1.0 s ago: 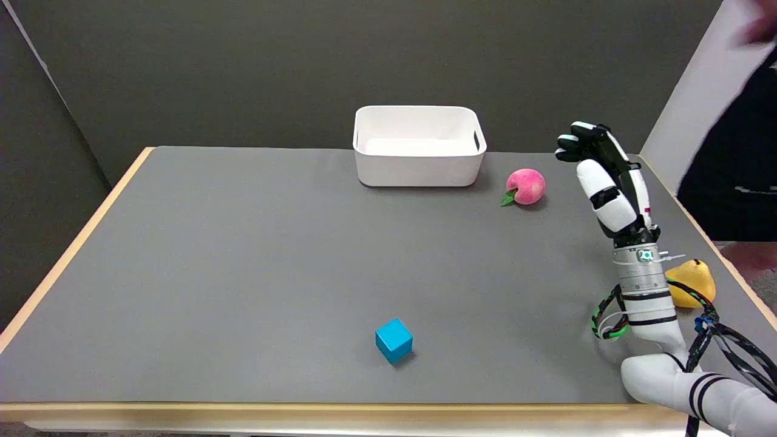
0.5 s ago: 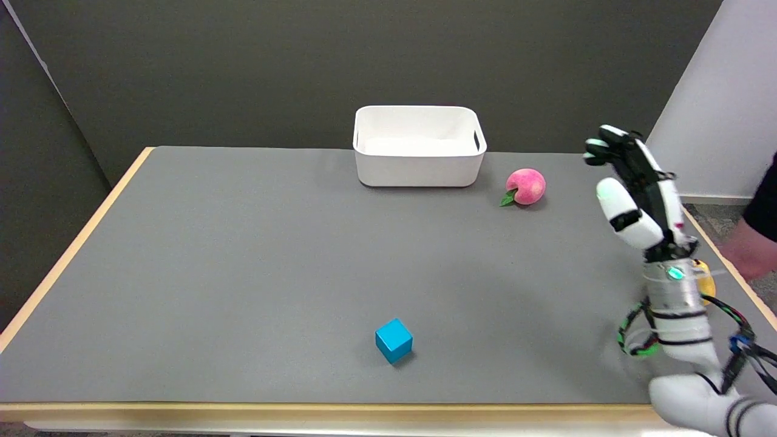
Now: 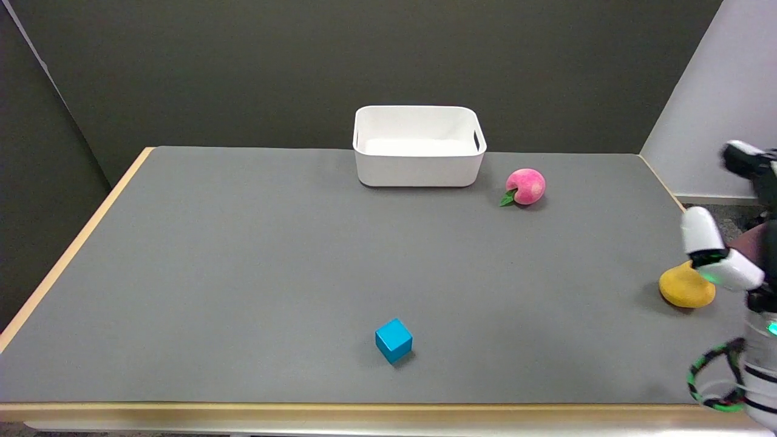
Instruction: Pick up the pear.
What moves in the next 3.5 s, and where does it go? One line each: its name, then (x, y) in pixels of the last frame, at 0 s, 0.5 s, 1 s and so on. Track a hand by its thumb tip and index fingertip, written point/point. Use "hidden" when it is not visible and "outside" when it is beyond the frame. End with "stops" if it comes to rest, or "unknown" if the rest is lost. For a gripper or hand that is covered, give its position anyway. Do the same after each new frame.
white and black robot hand: (694, 211)/(725, 155) (726, 233)/(768, 212) (704, 259)/(749, 230) (697, 272)/(742, 248) (688, 274)/(730, 253) (671, 273)/(709, 249) (658, 274)/(693, 249) (645, 274)/(676, 249)

